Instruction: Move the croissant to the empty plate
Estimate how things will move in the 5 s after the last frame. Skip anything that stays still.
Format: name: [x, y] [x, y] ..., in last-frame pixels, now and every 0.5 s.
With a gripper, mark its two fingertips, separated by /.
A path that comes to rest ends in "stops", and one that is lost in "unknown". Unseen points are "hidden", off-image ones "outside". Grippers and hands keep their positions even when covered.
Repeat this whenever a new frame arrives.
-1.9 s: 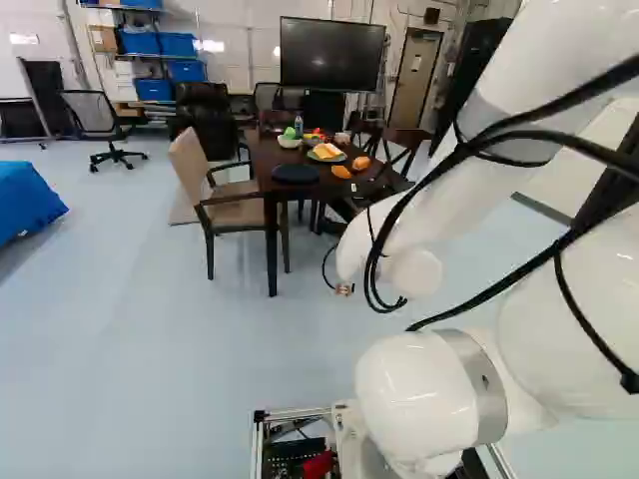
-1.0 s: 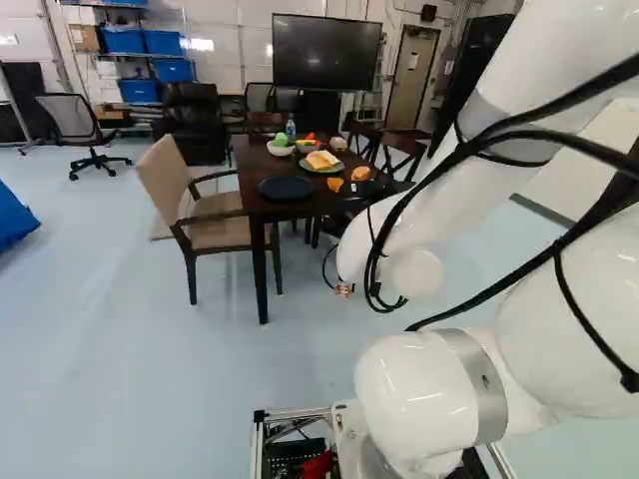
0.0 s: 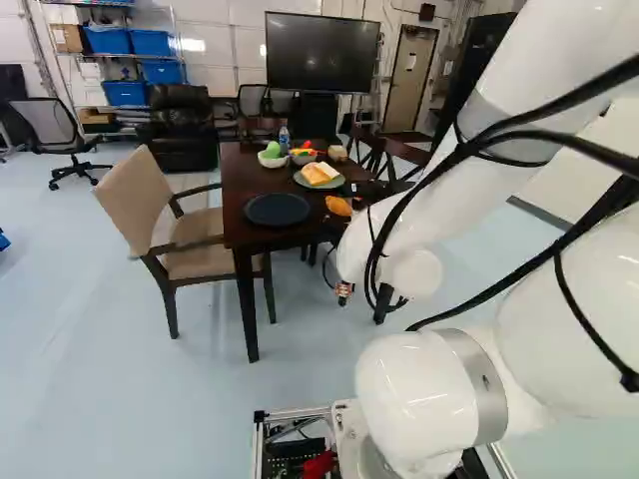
golden croissant: [338, 206] [357, 219] hidden hidden hidden hidden hidden [356, 237] stops
robot's right gripper: [330, 220]/[373, 219] [330, 220]/[373, 219] [330, 220]/[373, 219] [330, 220]/[373, 219] [330, 215]/[373, 215] [330, 216]/[371, 216] [329, 220]/[370, 221] [331, 227]/[372, 227] [337, 230]/[380, 231] [346, 229]/[389, 232] [350, 227]/[393, 231]

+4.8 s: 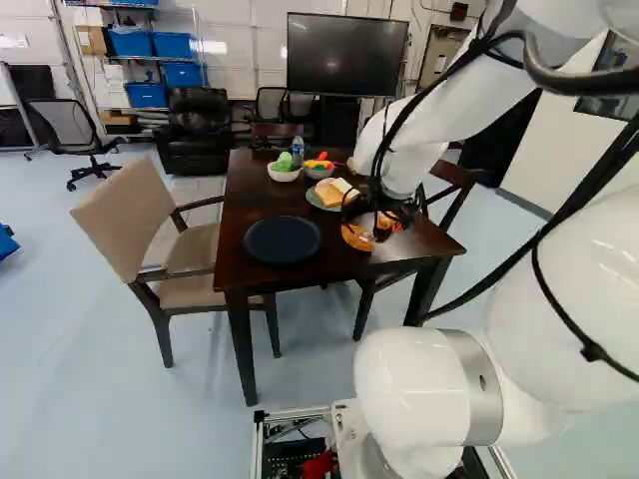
robot's right gripper: [350, 227]/[394, 231] [348, 230]/[391, 233] [347, 232]/[388, 230] [350, 241]/[388, 231] [346, 237]/[381, 225] [341, 239]/[375, 227] [340, 240]/[373, 229] [343, 241]/[369, 232] [347, 241]/[366, 235] stops

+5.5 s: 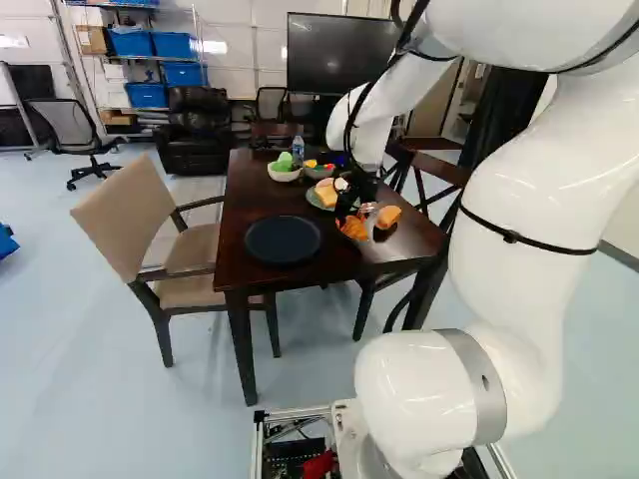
golden croissant: [353, 228] [337, 218] [316, 218] [294, 218] [287, 225] [286, 232] [285, 235] [285, 235] [286, 231] [291, 222] [295, 213]
robot's right gripper: [342, 231]/[360, 225] [325, 220]/[343, 213] [304, 217]/[323, 211] [282, 218]/[302, 213] [275, 228]/[295, 223] [273, 232]/[297, 226] [267, 229]/[304, 220] [266, 219]/[304, 210] stops

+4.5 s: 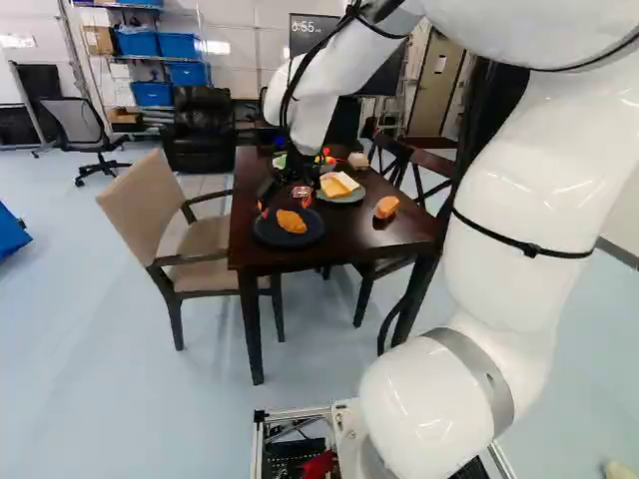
golden croissant: [291, 222] [295, 213] [300, 204] stops
robot's right gripper: [266, 217]/[305, 208] [266, 217]/[305, 208] [266, 217]/[305, 208] [268, 217]/[307, 208] [274, 218]/[313, 209] [284, 219]/[322, 210] [296, 219]/[334, 211] [309, 219]/[348, 213] [318, 219]/[359, 215] [325, 219]/[366, 217] [328, 220]/[371, 219]

